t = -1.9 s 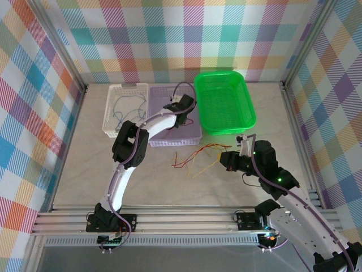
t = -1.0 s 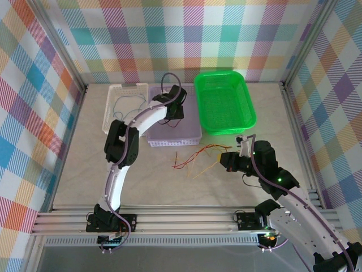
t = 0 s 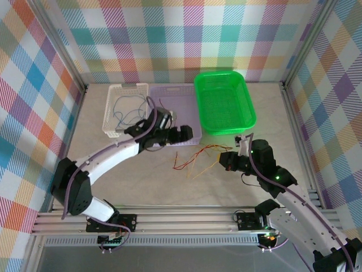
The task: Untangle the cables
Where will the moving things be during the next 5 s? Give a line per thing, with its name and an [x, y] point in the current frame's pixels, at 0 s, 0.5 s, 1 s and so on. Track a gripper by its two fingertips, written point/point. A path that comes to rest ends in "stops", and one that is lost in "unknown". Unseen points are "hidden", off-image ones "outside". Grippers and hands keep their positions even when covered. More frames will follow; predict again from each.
red cable: [201, 152] [201, 152] [201, 152] [201, 152] [201, 151] [195, 144] [189, 135] [177, 126] [169, 122] [183, 139] [193, 145]
red cable: [196, 155] [196, 155] [196, 155] [196, 155] [196, 155] [196, 147] [196, 138] [197, 151] [199, 167] [201, 174] [203, 175]
short yellow cable: [208, 153] [208, 153] [208, 153] [208, 153] [208, 153] [210, 150] [211, 147] [213, 146] [215, 148] [219, 156] [220, 158]
long yellow cable: [216, 160] [215, 160] [215, 160] [215, 160] [215, 160] [217, 165] [221, 172] [222, 175] [223, 179] [221, 189] [221, 189]
robot's left gripper: [174, 138]/[190, 134] [182, 156]/[193, 157] [187, 160]/[193, 161] [188, 157]/[192, 158] [190, 160]/[194, 161] [187, 157]/[187, 157] [173, 137]/[173, 137] [151, 122]/[151, 122] [151, 128]/[151, 128] [174, 141]/[174, 141] [180, 146]/[180, 146]
robot's right gripper: [218, 156]/[218, 156] [217, 156]/[217, 156] [216, 156]/[216, 156] [216, 155]/[217, 155] [217, 155]/[217, 155] [217, 157]/[218, 157] [225, 166]/[225, 166] [233, 171]/[233, 171] [229, 158]/[234, 161] [220, 149]/[226, 149] [199, 144]/[205, 142]

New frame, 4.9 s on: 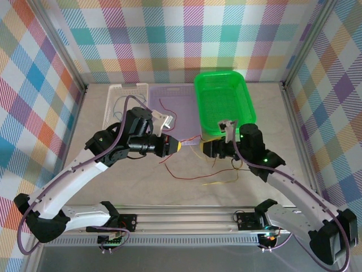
red cable: [193, 146] [194, 144] [199, 126] [187, 119] [175, 113] [168, 109] [170, 109] [171, 109] [173, 110] [177, 110] [181, 111]
robot's left gripper: [180, 145]/[180, 145] [179, 146]/[179, 146] [172, 150]/[180, 153] [167, 149]/[176, 153] [155, 146]/[166, 150] [151, 154]/[162, 157] [150, 153]/[162, 156] stops
robot's right gripper: [201, 144]/[208, 142] [206, 139]/[206, 139] [218, 122]/[219, 122] [208, 111]/[208, 111] [180, 101]/[180, 101] [173, 110]/[174, 110] [174, 90]/[174, 90] [179, 113]/[180, 114] [184, 115]/[184, 115] [189, 114]/[189, 114] [188, 113]/[190, 113]

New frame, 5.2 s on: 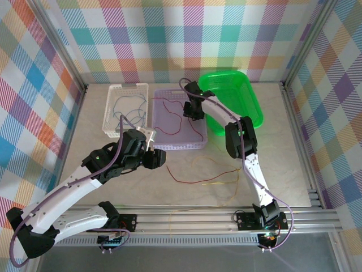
red cable: [204, 177] [204, 177] [204, 177] [204, 177] [204, 178] [205, 184] [208, 182] [197, 159] [183, 130] [172, 108] [172, 113]
short yellow cable: [221, 159] [221, 159] [221, 159] [221, 159] [221, 159] [221, 159] [220, 156] [225, 140] [231, 122] [237, 105] [237, 98]
long yellow cable: [221, 189] [221, 189] [221, 189] [221, 189] [221, 189] [220, 189] [217, 188] [222, 179] [228, 167] [235, 155] [241, 141]
robot's left gripper: [152, 151]/[164, 154] [156, 153]/[167, 156] [178, 170]/[190, 175] [202, 174]/[214, 181] [208, 176]/[218, 184] [214, 180]/[214, 180] [217, 175]/[217, 175] [212, 164]/[212, 164] [182, 115]/[182, 115] [167, 98]/[167, 98] [173, 91]/[173, 91]
robot's right gripper: [188, 114]/[193, 115] [186, 100]/[196, 102] [212, 113]/[226, 115] [231, 147]/[246, 152] [236, 164]/[251, 170] [235, 171]/[249, 177] [230, 172]/[240, 176] [231, 170]/[231, 170] [233, 167]/[233, 168] [249, 128]/[249, 128] [261, 108]/[261, 108]

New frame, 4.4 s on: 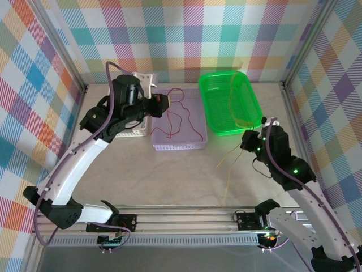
red cable: [172, 107] [172, 112] [172, 118] [172, 122] [177, 118] stops
short yellow cable: [236, 107] [237, 99] [238, 92] [237, 87] [226, 96] [219, 102] [215, 105] [210, 108] [205, 111] [199, 113] [195, 113]
long yellow cable: [234, 158] [240, 143] [246, 129] [249, 120] [239, 129] [230, 142] [224, 147] [221, 148] [219, 149] [219, 151] [221, 156]
robot's left gripper: [168, 99]/[168, 99] [171, 91]/[171, 91] [178, 103]/[178, 103] [179, 119]/[180, 119] [178, 122]/[187, 121] [183, 108]/[195, 102] [196, 111]/[203, 103] [198, 108]/[201, 100] [197, 110]/[204, 103] [197, 111]/[197, 111] [191, 110]/[191, 110]
robot's right gripper: [246, 132]/[246, 132] [260, 111]/[260, 111] [259, 101]/[260, 102] [257, 102]/[257, 102] [245, 114]/[245, 114] [239, 117]/[240, 118] [230, 121]/[230, 121] [226, 121]/[227, 121] [221, 123]/[221, 123] [219, 125]/[220, 125] [217, 137]/[222, 137]

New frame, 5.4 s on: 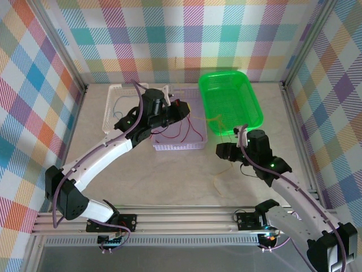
short yellow cable: [195, 110] [188, 108] [173, 105] [173, 105] [171, 103] [172, 104] [172, 103] [178, 98] [197, 90] [215, 97] [234, 109]
long yellow cable: [223, 154] [220, 152] [212, 144] [212, 144] [212, 143] [207, 141] [212, 135] [234, 128] [263, 132] [287, 138] [280, 123]
robot's left gripper: [189, 108]/[189, 108] [183, 105]/[183, 105] [169, 101]/[169, 101] [170, 102]/[170, 102] [167, 99]/[167, 99] [168, 100]/[168, 100] [168, 102]/[168, 102] [168, 95]/[168, 95] [184, 84]/[184, 84] [203, 84]/[203, 84] [225, 100]/[225, 100]
robot's right gripper: [216, 147]/[225, 146] [220, 150]/[221, 150] [214, 152]/[220, 151] [211, 150]/[219, 149] [214, 149]/[223, 148] [206, 139]/[215, 136] [212, 132]/[212, 132] [257, 127]/[258, 128] [292, 124]/[293, 124] [313, 124]/[314, 124] [307, 113]/[307, 113]

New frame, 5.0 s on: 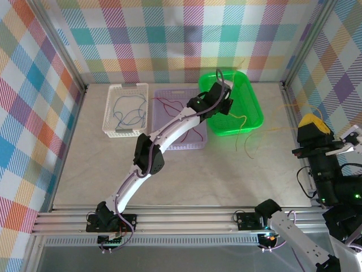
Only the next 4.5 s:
short yellow cable: [234, 109] [231, 107] [230, 108] [231, 112] [228, 116] stops
long yellow cable: [280, 123] [268, 134] [266, 124] [262, 129] [251, 108] [240, 94] [233, 94] [227, 97] [226, 104] [226, 104]
robot's left gripper: [225, 100]/[225, 100] [222, 105]/[222, 105] [221, 109]/[223, 110] [220, 107]/[228, 111] [203, 67]/[222, 66] [174, 86]/[195, 84] [137, 104]/[159, 101] [122, 125]/[145, 121] [120, 130]/[143, 127] [121, 132]/[144, 128]
robot's right gripper: [306, 113]/[307, 113] [297, 107]/[297, 107] [290, 103]/[290, 103] [290, 102]/[290, 102] [273, 83]/[273, 83] [257, 62]/[258, 63] [245, 66]/[245, 66] [236, 87]/[237, 87] [235, 103]/[236, 103] [236, 100]/[241, 102]

